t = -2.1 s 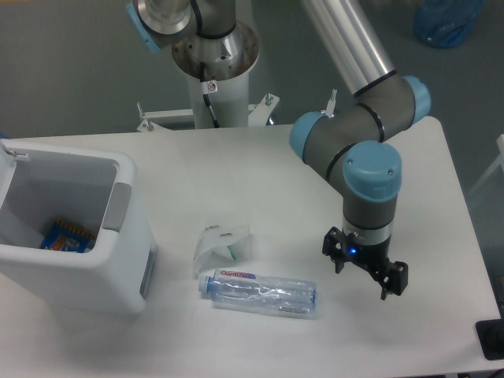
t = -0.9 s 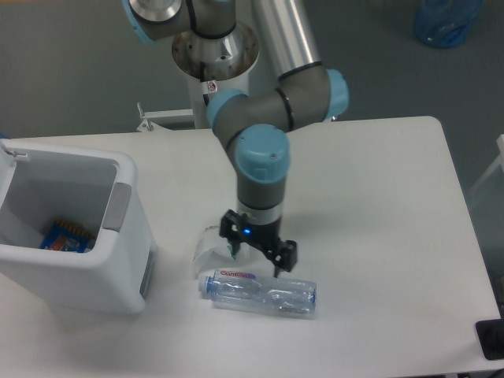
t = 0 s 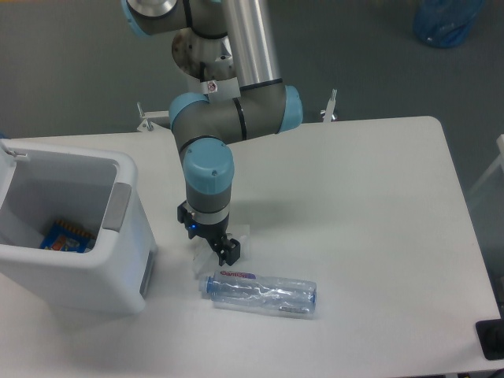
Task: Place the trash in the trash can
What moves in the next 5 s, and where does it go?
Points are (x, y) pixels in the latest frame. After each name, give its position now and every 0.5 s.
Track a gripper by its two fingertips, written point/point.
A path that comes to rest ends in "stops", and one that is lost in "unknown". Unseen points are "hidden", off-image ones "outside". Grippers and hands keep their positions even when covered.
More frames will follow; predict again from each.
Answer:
crumpled white plastic wrapper: (222, 247) (235, 240) (243, 233) (235, 245) (189, 252) (133, 239) (81, 227) (60, 228) (73, 232) (69, 235) (69, 235)
gripper: (222, 264)/(194, 238) (225, 245)/(225, 245) (231, 238)/(231, 238) (211, 249)/(211, 249) (166, 253)/(166, 253) (130, 237)/(130, 237) (27, 213)/(27, 213) (28, 226)/outside (43, 232)/outside (127, 254)/(76, 210) (210, 288)/(164, 248)

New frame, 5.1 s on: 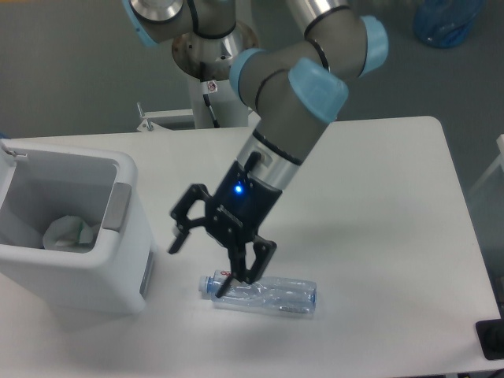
clear plastic water bottle: (260, 294) (260, 294) (260, 294) (260, 294) (260, 295) (260, 296) (260, 297) (256, 294) (251, 289) (233, 301) (188, 310)
gripper: (216, 293)/(174, 253) (240, 305)/(207, 269) (228, 307)/(205, 270) (229, 302)/(213, 264) (233, 304)/(217, 266) (236, 308)/(221, 271) (236, 315)/(220, 280) (234, 314)/(222, 289) (231, 320)/(218, 295) (220, 336)/(202, 311) (187, 344)/(160, 320)

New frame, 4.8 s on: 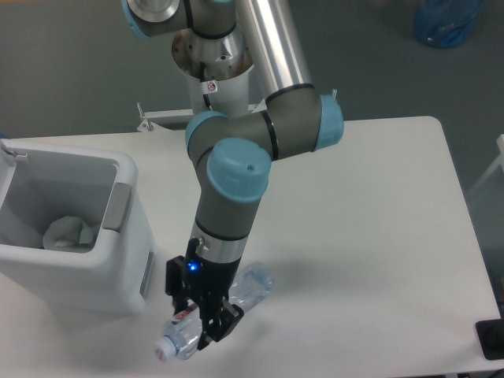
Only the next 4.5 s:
clear plastic water bottle: (216, 310) (153, 309) (116, 274) (78, 239) (41, 204) (45, 213) (49, 221) stops
gripper: (205, 346)/(181, 322) (156, 331)/(126, 304) (127, 291)/(95, 254) (96, 240)/(66, 195) (12, 232)/outside outside (4, 228)/outside (55, 240)/(32, 182) (161, 245)/(124, 192) (276, 278)/(227, 242)

